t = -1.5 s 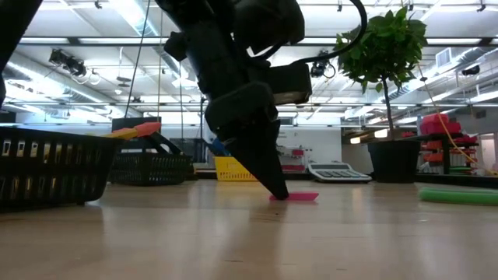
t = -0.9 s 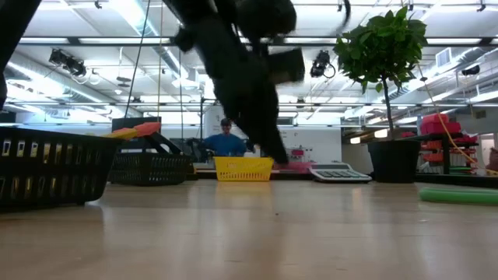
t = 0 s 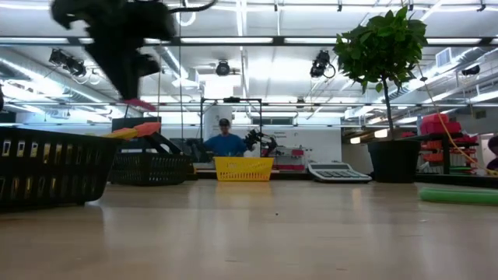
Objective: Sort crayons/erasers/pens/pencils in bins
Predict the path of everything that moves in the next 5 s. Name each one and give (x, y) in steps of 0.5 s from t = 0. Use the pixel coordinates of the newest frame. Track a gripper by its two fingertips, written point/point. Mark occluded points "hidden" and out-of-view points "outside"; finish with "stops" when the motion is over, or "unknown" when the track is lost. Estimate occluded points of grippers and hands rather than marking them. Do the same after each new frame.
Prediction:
robot's left gripper: (142, 102)/(136, 100) (79, 87)/(78, 83) (32, 110)/(34, 107) (22, 119)/(28, 113) (109, 32)/(113, 18) (134, 0)/outside (134, 8)/(134, 8) (104, 22)/(104, 21) (103, 41)/(103, 41) (121, 67)/(121, 67) (124, 80)/(124, 80)
robot's right gripper: outside outside (362, 8)/(363, 8) (360, 12)/(360, 13) outside outside (370, 14)/(370, 15) (379, 55)/(379, 56) (376, 77)/(376, 78) (375, 85)/(375, 86) (378, 99)/(378, 100)

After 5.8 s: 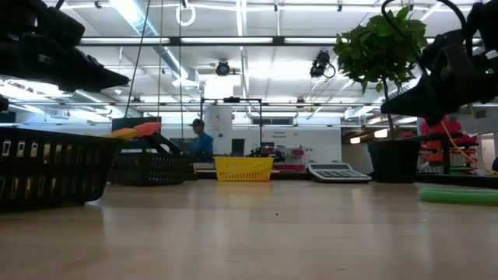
robot's right gripper: (381, 112)/(381, 113) (381, 112)/(381, 113) (378, 100)/(378, 100) (384, 112)/(384, 113) (393, 130)/(393, 130) (393, 130)/(393, 131) (386, 101)/(386, 101) stops

